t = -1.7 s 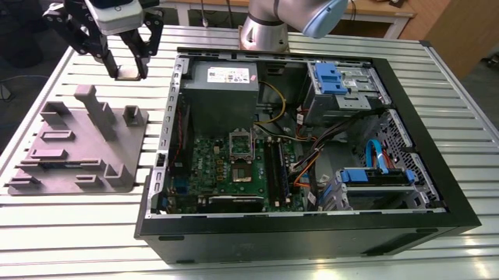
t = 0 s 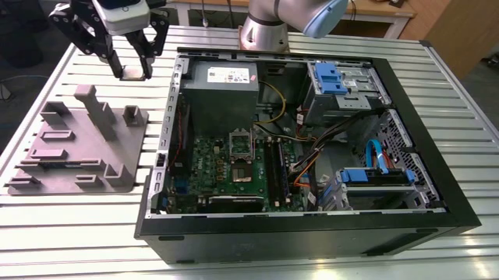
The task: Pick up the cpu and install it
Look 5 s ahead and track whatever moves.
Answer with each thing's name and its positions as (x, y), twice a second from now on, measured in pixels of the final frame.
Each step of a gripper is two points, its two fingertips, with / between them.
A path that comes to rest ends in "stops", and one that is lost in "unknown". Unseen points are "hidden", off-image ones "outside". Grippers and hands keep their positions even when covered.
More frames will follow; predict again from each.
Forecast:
square silver CPU: (133, 73) (134, 73) (136, 73) (137, 73) (139, 74) (141, 74) (142, 74) (144, 74) (145, 74) stops
robot gripper: (119, 75)/(148, 75) (121, 75)/(149, 75) (123, 75)/(151, 75) (124, 76)/(152, 76) (126, 76)/(154, 76) (127, 76)/(155, 76) (129, 76)/(157, 76) (130, 76)/(159, 76) (132, 76)/(160, 76) stops

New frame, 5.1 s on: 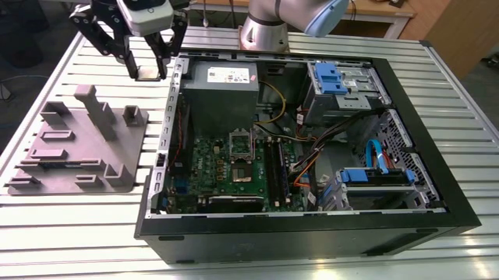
square silver CPU: (148, 74) (149, 74) (150, 74) (151, 74) (153, 74) (154, 74) (155, 74) (156, 74) (157, 74) (159, 74) (162, 74)
robot gripper: (134, 76)/(163, 76) (136, 76)/(165, 76) (137, 76)/(166, 76) (138, 76)/(167, 76) (139, 76)/(168, 76) (140, 76)/(169, 76) (142, 76)/(170, 76) (143, 76)/(172, 76) (144, 76)/(173, 76) (146, 76)/(175, 76) (148, 76)/(177, 76)

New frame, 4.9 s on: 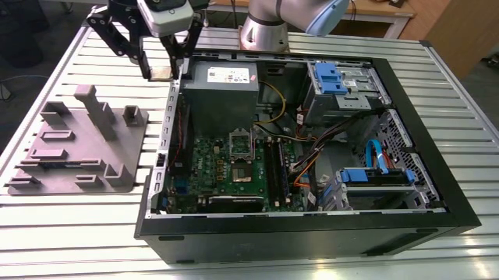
square silver CPU: (161, 74) (164, 74) (166, 74) (169, 74) (172, 74) (175, 74) (178, 74) (181, 74) (184, 74) (188, 74) (191, 74)
robot gripper: (147, 76)/(176, 76) (150, 76)/(179, 76) (152, 76)/(181, 76) (155, 76)/(184, 76) (158, 76)/(186, 76) (161, 76)/(189, 76) (164, 76)/(192, 76) (167, 77)/(195, 77) (170, 77)/(198, 77) (174, 77)/(202, 77) (177, 77)/(205, 77)

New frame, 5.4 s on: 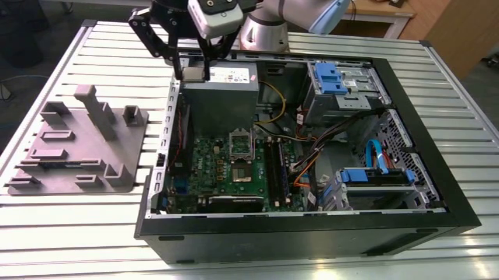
square silver CPU: (193, 74) (196, 74) (199, 74) (201, 75) (203, 75) (206, 75) (208, 75) (210, 75) (212, 75) stops
robot gripper: (179, 77)/(207, 77) (182, 77)/(210, 77) (185, 77)/(213, 77) (187, 77)/(215, 77) (190, 77)/(218, 77) (192, 77)/(220, 77) (194, 78)/(223, 78) (196, 78)/(224, 78) (198, 78)/(226, 78) stops

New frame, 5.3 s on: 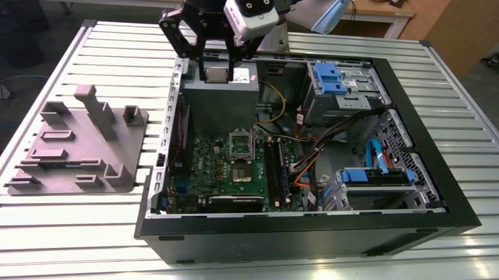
square silver CPU: (217, 75) (219, 75) (221, 75) (223, 75) (224, 75) (226, 75) (228, 75) stops
robot gripper: (203, 78)/(231, 78) (205, 78)/(233, 78) (207, 78)/(235, 78) (209, 78)/(237, 78) (211, 78)/(239, 79) (212, 78)/(240, 79) (214, 78)/(242, 79) stops

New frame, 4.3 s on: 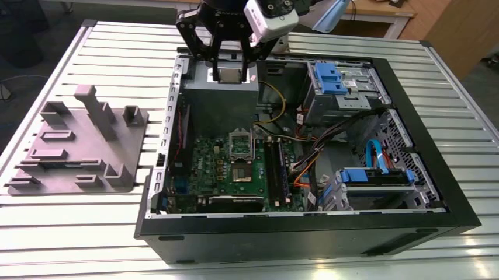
square silver CPU: (229, 75) (230, 77) (231, 79) (232, 79) (234, 80) (236, 80) (237, 80) (239, 80) (241, 80) stops
robot gripper: (215, 79)/(243, 79) (216, 80)/(244, 81) (217, 81)/(245, 82) (218, 82)/(246, 82) (220, 82)/(248, 83) (222, 83)/(250, 83) (223, 83)/(251, 83) (225, 83)/(253, 83) (226, 83)/(255, 83) stops

